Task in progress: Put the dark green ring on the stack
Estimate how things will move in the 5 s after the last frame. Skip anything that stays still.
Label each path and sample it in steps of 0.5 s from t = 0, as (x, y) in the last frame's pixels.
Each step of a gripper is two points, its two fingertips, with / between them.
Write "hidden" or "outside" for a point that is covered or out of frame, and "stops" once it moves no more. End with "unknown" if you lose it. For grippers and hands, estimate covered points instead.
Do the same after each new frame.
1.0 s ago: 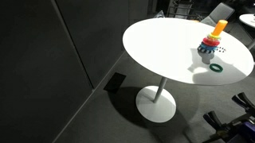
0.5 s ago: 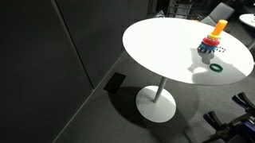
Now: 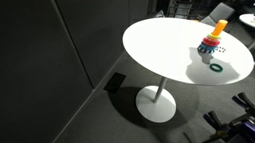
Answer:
gripper: outside (240, 20)/(230, 23) (228, 39)/(217, 43) (225, 48)/(213, 52) (225, 47)/(213, 51) (223, 53)/(210, 57) (221, 59)/(208, 63) (222, 62)/(209, 66) (222, 64)/(209, 67) stops

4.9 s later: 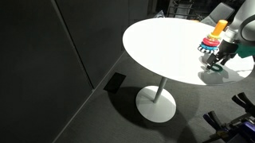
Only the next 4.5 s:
dark green ring: (216, 68) (216, 68) (216, 66) (220, 53) (224, 39) (227, 26) (227, 22) (223, 22) (216, 32) (216, 34)
gripper: (222, 65)/(209, 68) (221, 66)/(210, 69) (220, 65)/(210, 67) (223, 54)/(213, 55) (228, 37)/(217, 38) (232, 25)/(220, 26) (233, 21)/(221, 21) (228, 22)/(216, 22) (227, 27)/(213, 26) (229, 29)/(215, 29)

